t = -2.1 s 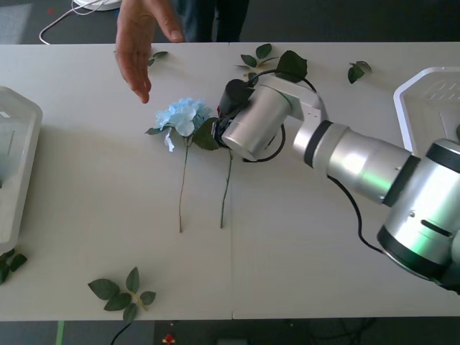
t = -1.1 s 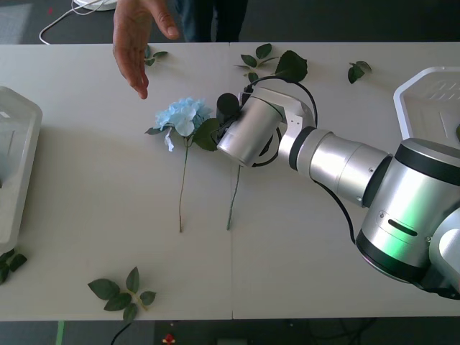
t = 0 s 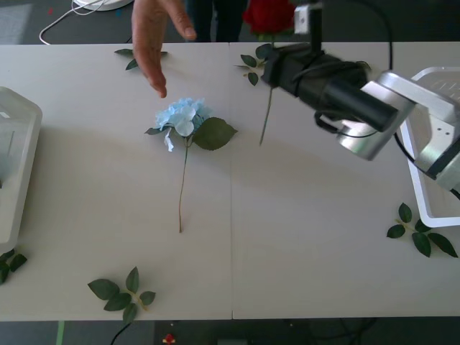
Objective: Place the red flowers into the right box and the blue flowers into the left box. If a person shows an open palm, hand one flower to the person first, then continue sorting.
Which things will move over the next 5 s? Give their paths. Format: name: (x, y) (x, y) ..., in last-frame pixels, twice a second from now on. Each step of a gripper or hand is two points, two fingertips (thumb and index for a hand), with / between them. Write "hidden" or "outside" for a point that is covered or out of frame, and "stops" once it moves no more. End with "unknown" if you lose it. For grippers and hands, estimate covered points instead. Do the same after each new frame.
red rose: (270, 55) (264, 4) (232, 1) hidden hidden hidden hidden hidden hidden hidden hidden
left gripper: outside outside outside outside outside outside outside outside (84, 139)/(62, 115) (128, 145)/(107, 123) (182, 154)/(159, 139)
right gripper: (267, 75)/(273, 69) (262, 31)/(267, 25) (231, 10)/(236, 4) (227, 9)/(239, 2) (224, 6)/(246, 0) (241, 28)/(282, 10) (313, 70)/(355, 50) (364, 112)/(399, 80) (383, 139)/(407, 90) (391, 152)/(410, 96) (391, 153)/(410, 97)
human hand: (191, 37)/(163, 96) (229, 35)/(207, 88) (231, 14)/(244, 45) (220, 7)/(220, 25) outside outside outside outside outside outside outside

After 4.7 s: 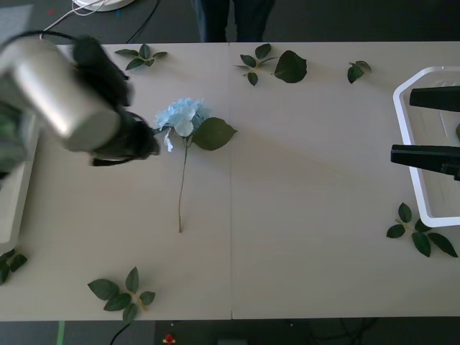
blue hydrangea: (188, 147) (188, 147) (187, 147) (186, 148) (179, 141) (153, 104) (106, 47) hidden hidden hidden hidden
left gripper: (157, 149)/(137, 128) (198, 157)/(175, 146) (194, 157)/(177, 148) (189, 156)/(179, 151) (181, 149)/(175, 146) (155, 118)/(148, 115) (105, 64)/(98, 60) outside outside outside outside
human hand: outside outside outside outside (276, 15)/(232, 81) (263, 2)/(248, 68) (245, 0)/(226, 49) (223, 0)/(205, 38) (205, 0)/(190, 32) outside outside

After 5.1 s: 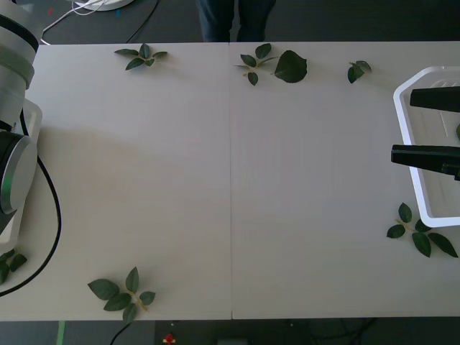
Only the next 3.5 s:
left gripper: outside outside outside outside outside outside (139, 116)/(102, 83) (132, 153)/(103, 108)

